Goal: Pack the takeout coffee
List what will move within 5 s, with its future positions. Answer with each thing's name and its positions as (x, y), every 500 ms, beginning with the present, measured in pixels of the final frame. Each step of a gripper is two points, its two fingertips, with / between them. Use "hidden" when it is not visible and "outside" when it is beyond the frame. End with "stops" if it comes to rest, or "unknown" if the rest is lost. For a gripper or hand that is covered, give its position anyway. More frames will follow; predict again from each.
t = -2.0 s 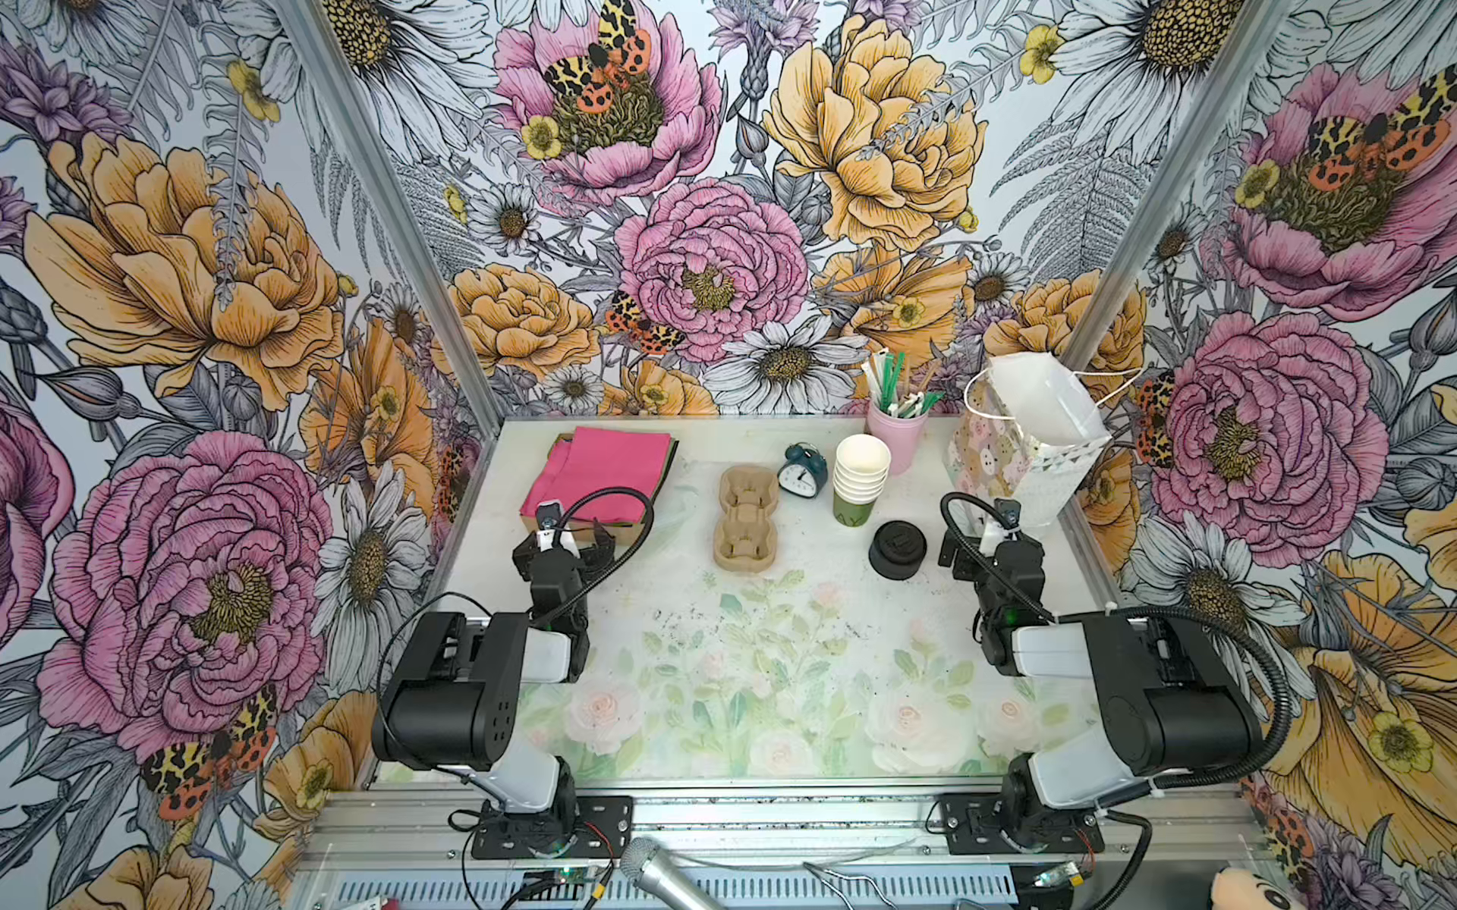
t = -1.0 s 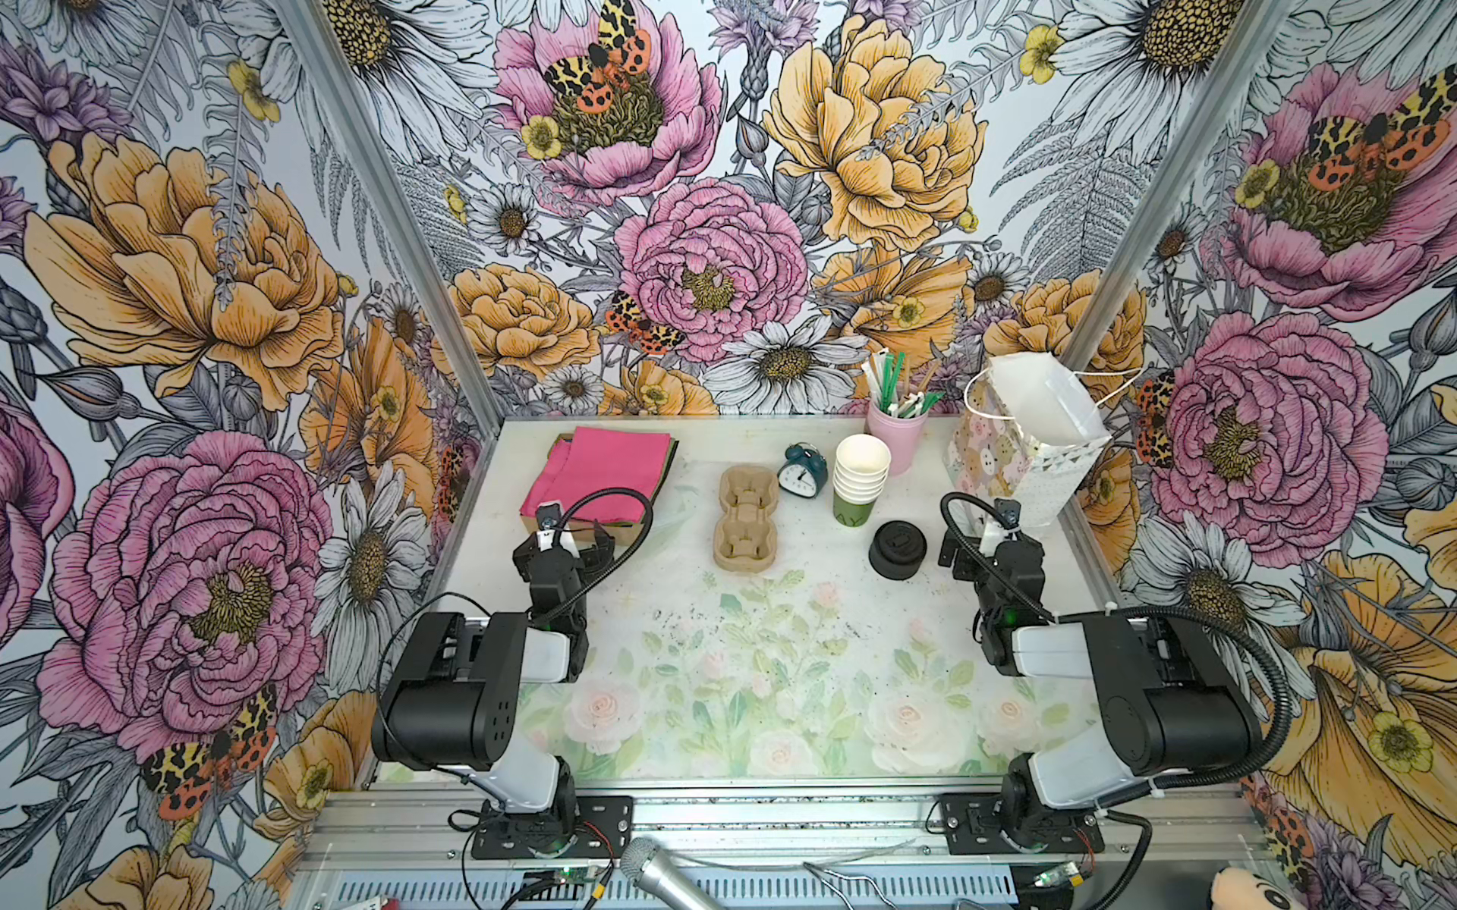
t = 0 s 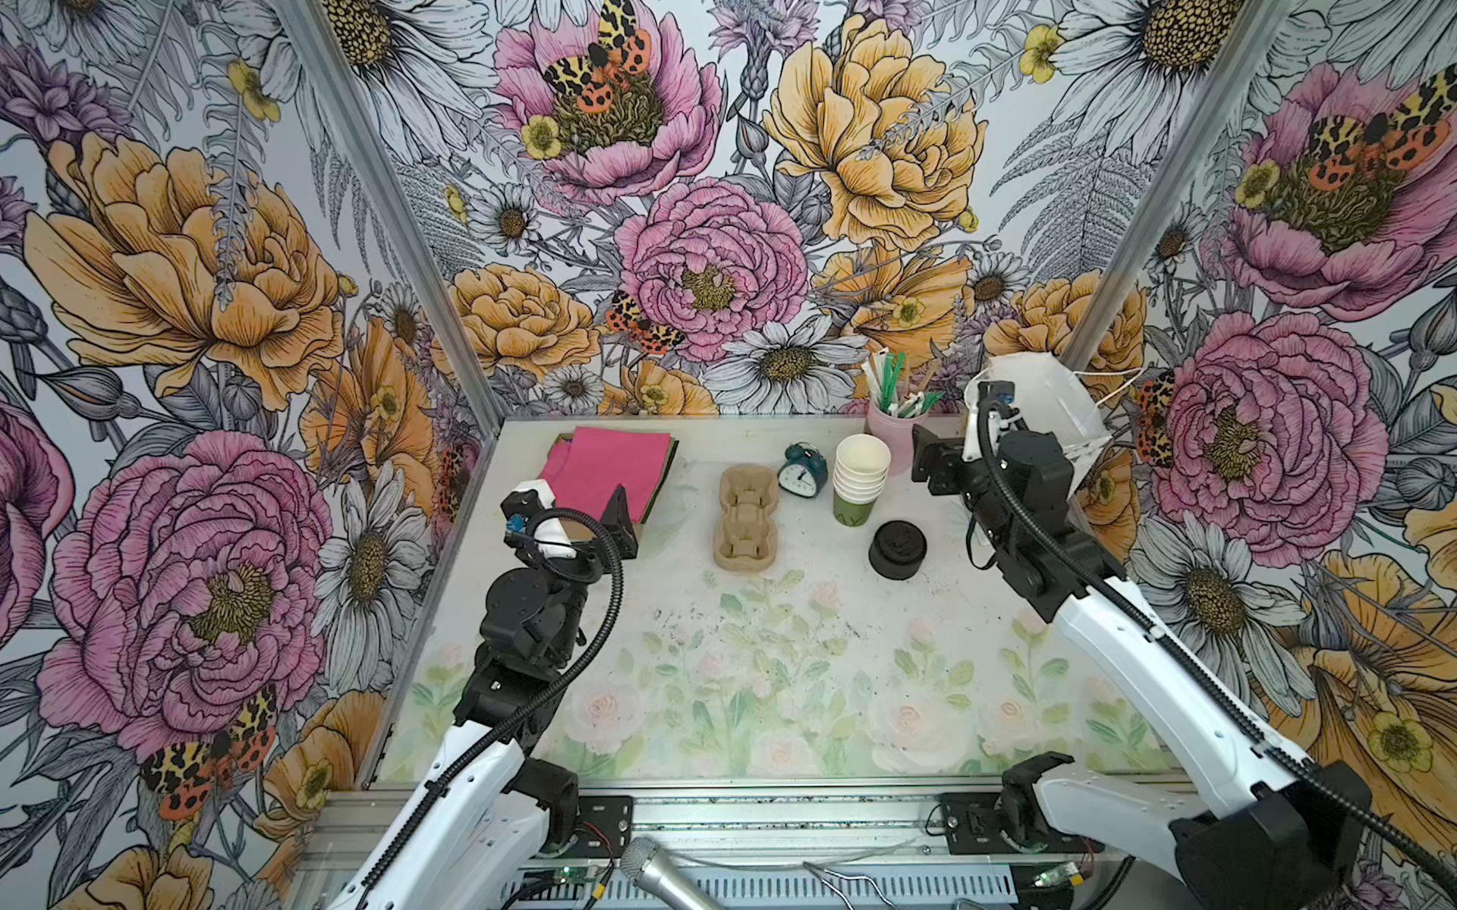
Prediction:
white paper cup: (858, 469) (858, 469) (858, 469) (857, 467) (858, 461) (872, 424) (843, 456) (782, 606) (775, 611) stops
robot's left gripper: (555, 495)/(622, 489) (615, 526)/(674, 533) (620, 542)/(679, 553) stops
robot's right gripper: (915, 429)/(973, 427) (868, 443)/(903, 441) (881, 443)/(899, 443) (881, 451)/(883, 451) (883, 446)/(884, 446) (897, 415)/(898, 415) (865, 431)/(866, 431) (802, 586)/(803, 586) (791, 590)/(792, 589) (787, 591)/(790, 589) (789, 579)/(814, 566)

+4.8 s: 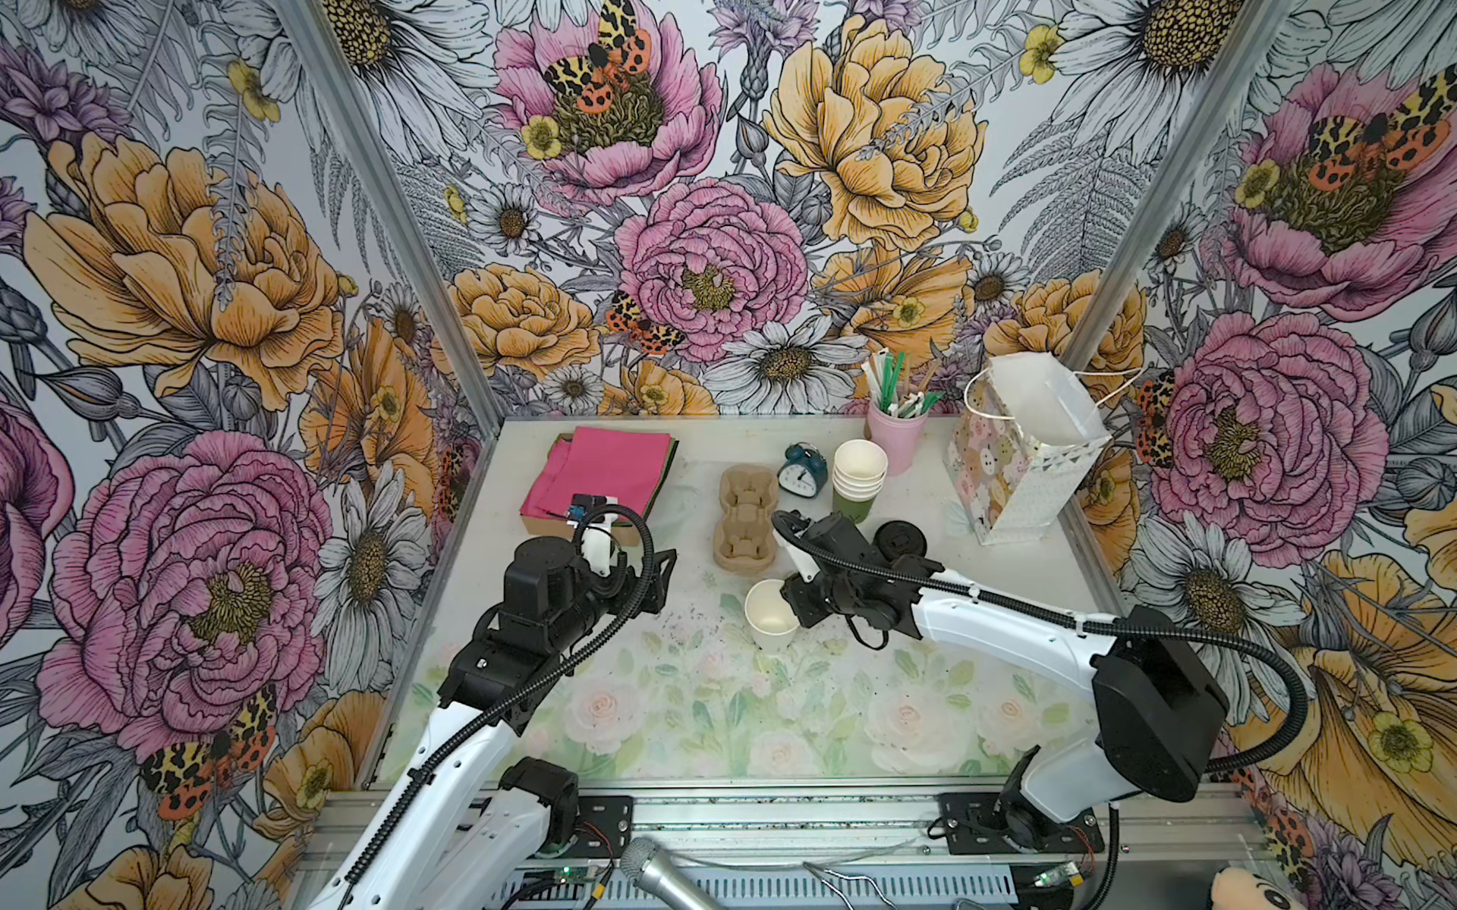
black cup lid: (899, 541) (899, 541) (899, 541) (899, 541) (899, 541) (901, 536) (896, 518) (857, 516) (783, 555) (772, 594) (773, 599)
robot's left gripper: (615, 545)/(673, 554) (615, 545)/(673, 555) (615, 546)/(673, 555) (616, 546)/(673, 556) (615, 546)/(673, 556) (614, 546)/(673, 556) (614, 546)/(673, 556) (614, 546)/(673, 556) (637, 557)/(692, 563) (644, 575)/(697, 575) (643, 576)/(696, 575)
robot's right gripper: (782, 594)/(795, 586) (847, 524)/(902, 510) (882, 542)/(938, 531) (879, 540)/(930, 530) (882, 546)/(924, 538) (885, 543)/(922, 536) (890, 524)/(928, 518) (842, 516)/(879, 504) (776, 566)/(809, 543) (763, 604)/(794, 576) (765, 613)/(794, 585)

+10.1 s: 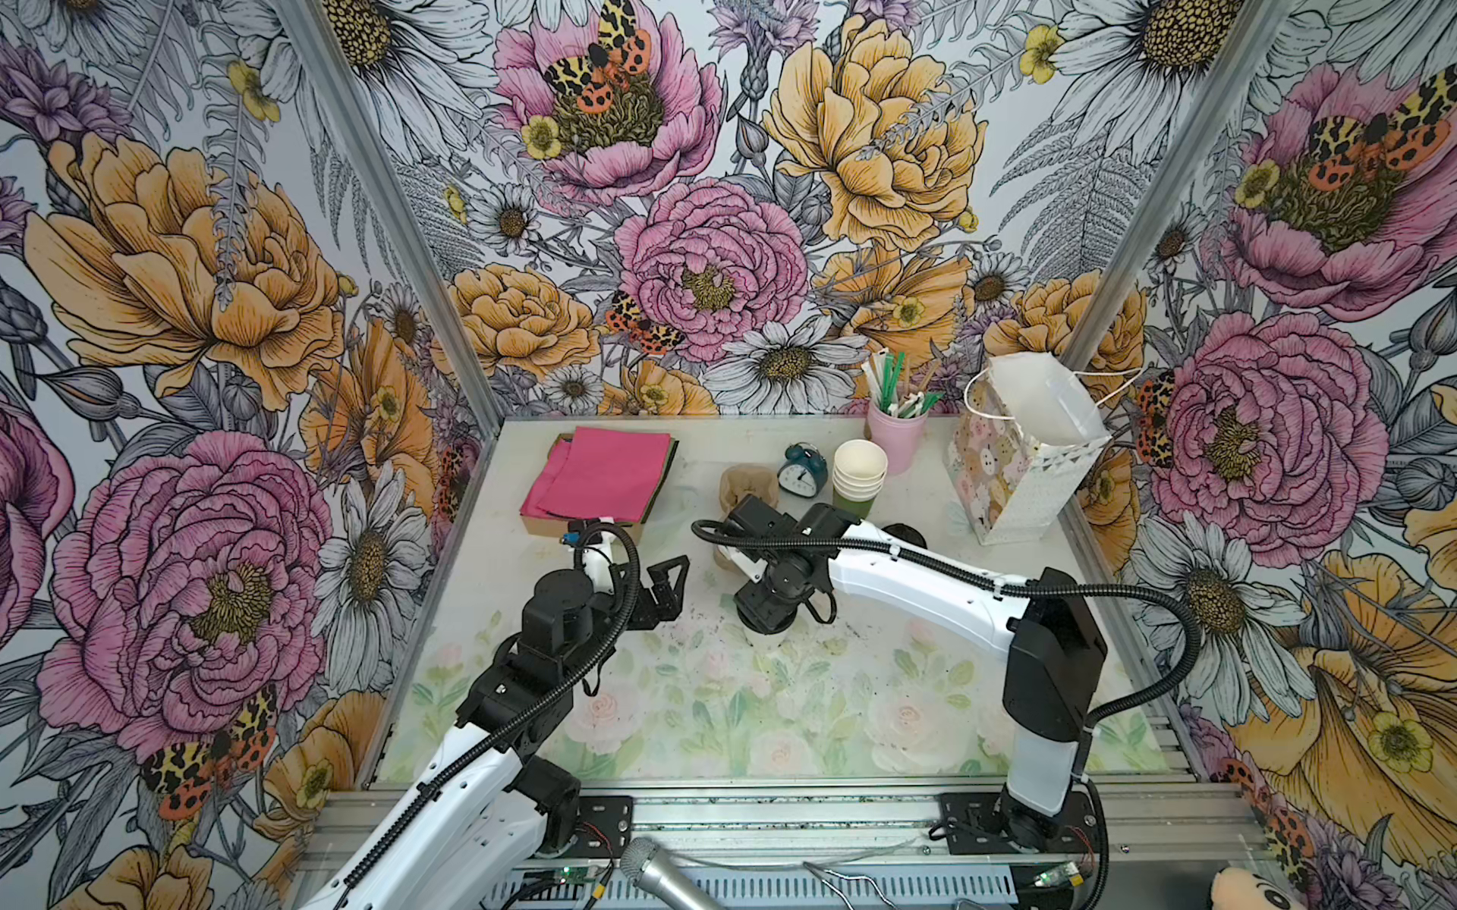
robot's left gripper: (634, 566)/(686, 561) (634, 566)/(686, 561) (635, 568)/(686, 563) (635, 569)/(686, 563) (635, 569)/(686, 564) (634, 569)/(686, 564) (634, 571)/(686, 566) (634, 571)/(686, 566) (664, 576)/(711, 573) (720, 583)/(759, 582) (726, 595)/(756, 592)
robot's right gripper: (754, 618)/(783, 590) (754, 615)/(784, 589) (754, 613)/(784, 587) (753, 613)/(785, 586) (755, 611)/(788, 586) (753, 612)/(789, 584) (751, 612)/(791, 583) (743, 611)/(790, 578) (781, 547)/(836, 523) (787, 576)/(840, 560) (784, 594)/(836, 577)

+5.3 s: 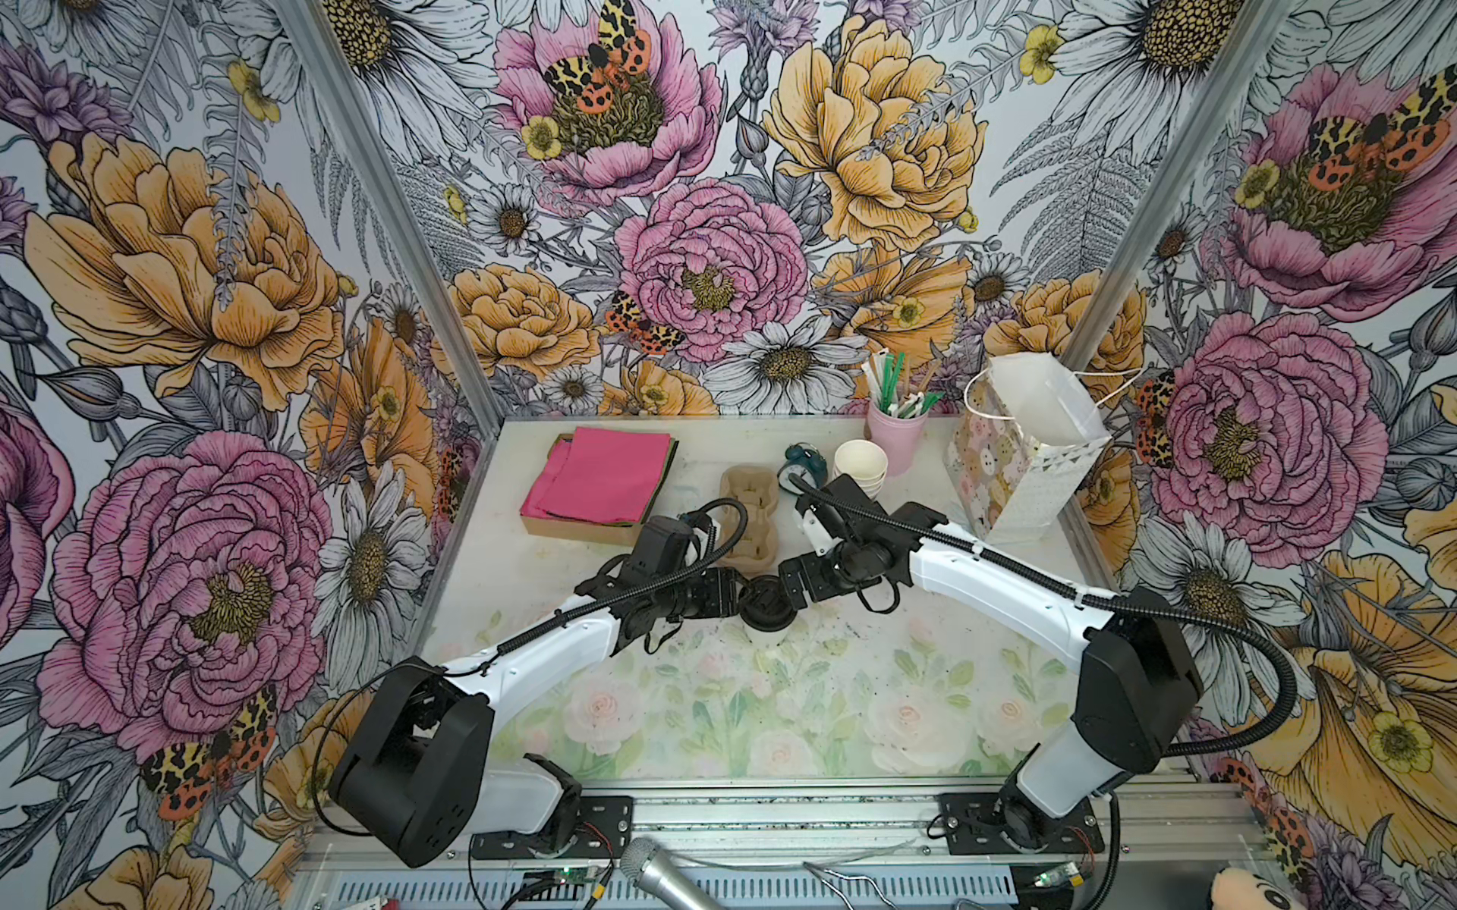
white paper cup: (765, 612) (763, 612) (763, 612) (763, 612) (763, 612) (763, 612) (763, 612) (763, 612) (764, 612) (821, 586) (850, 564)
black cup lid: (765, 603) (763, 601) (763, 601) (763, 601) (763, 601) (763, 601) (763, 601) (763, 601) (764, 601) (823, 573) (852, 550)
robot's left gripper: (728, 594)/(755, 592) (720, 591)/(753, 588) (699, 542)/(749, 546) (673, 553)/(726, 557) (663, 552)/(717, 554) (651, 552)/(706, 551) (651, 556)/(706, 555) stops
robot's right gripper: (781, 595)/(833, 579) (776, 592)/(827, 577) (775, 531)/(829, 511) (832, 486)/(892, 468) (758, 565)/(806, 530) (743, 616)/(786, 577) (744, 624)/(786, 584) (740, 623)/(780, 584) (742, 622)/(779, 586) (802, 590)/(844, 564) (832, 562)/(877, 545)

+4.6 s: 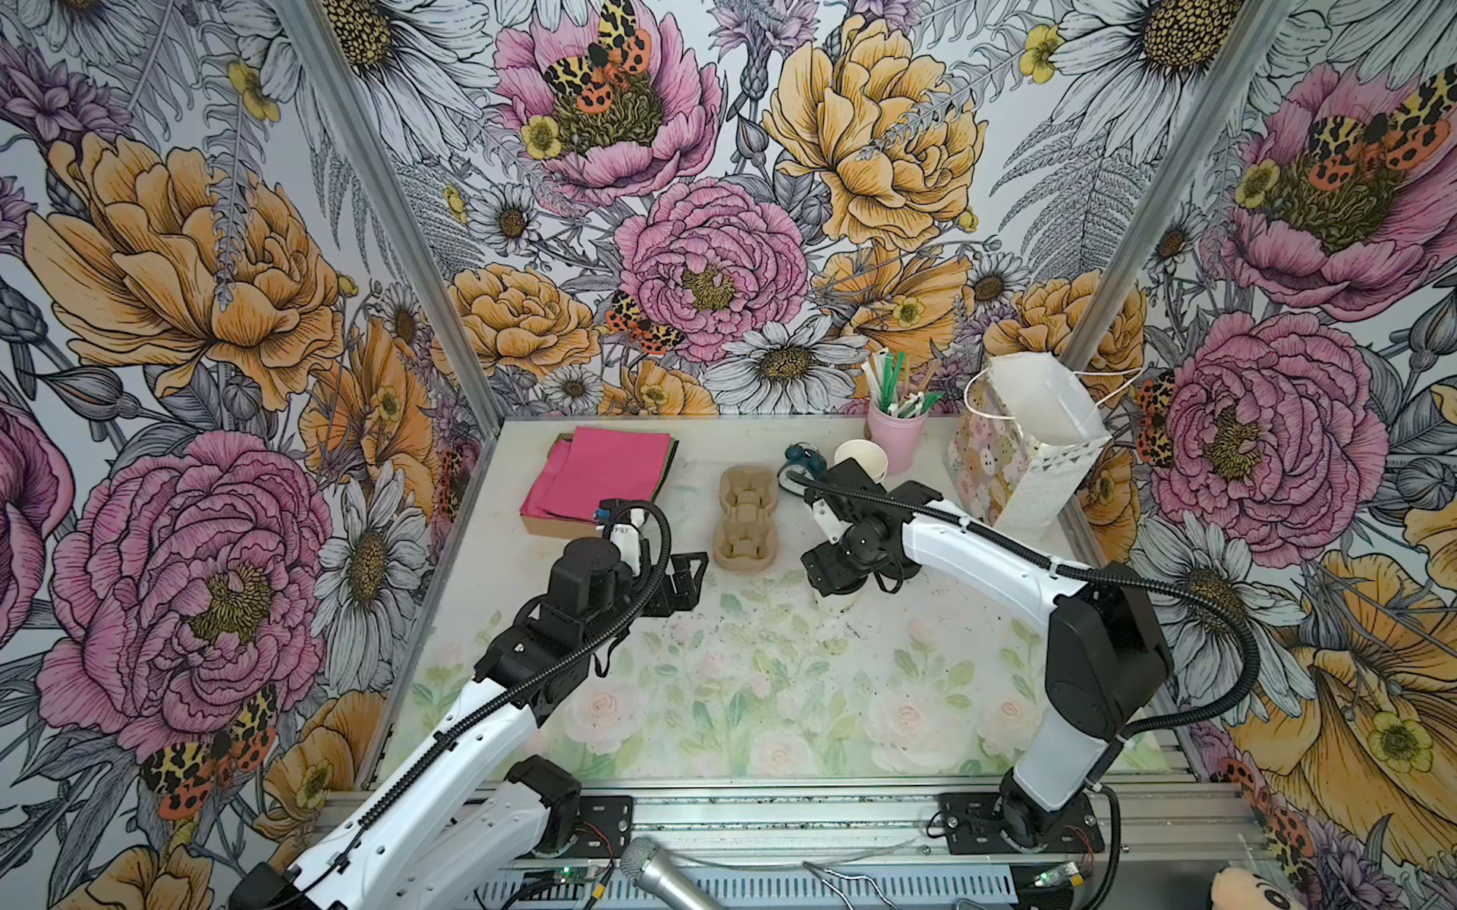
black cup lid: (838, 566) (856, 546) stops
robot's right gripper: (813, 582)/(856, 559) (831, 558)/(877, 542) (826, 556)/(876, 541) (829, 539)/(880, 524) (808, 488)/(863, 473) (731, 491)/(781, 484) (732, 502)/(770, 503) (731, 510)/(760, 511) stops

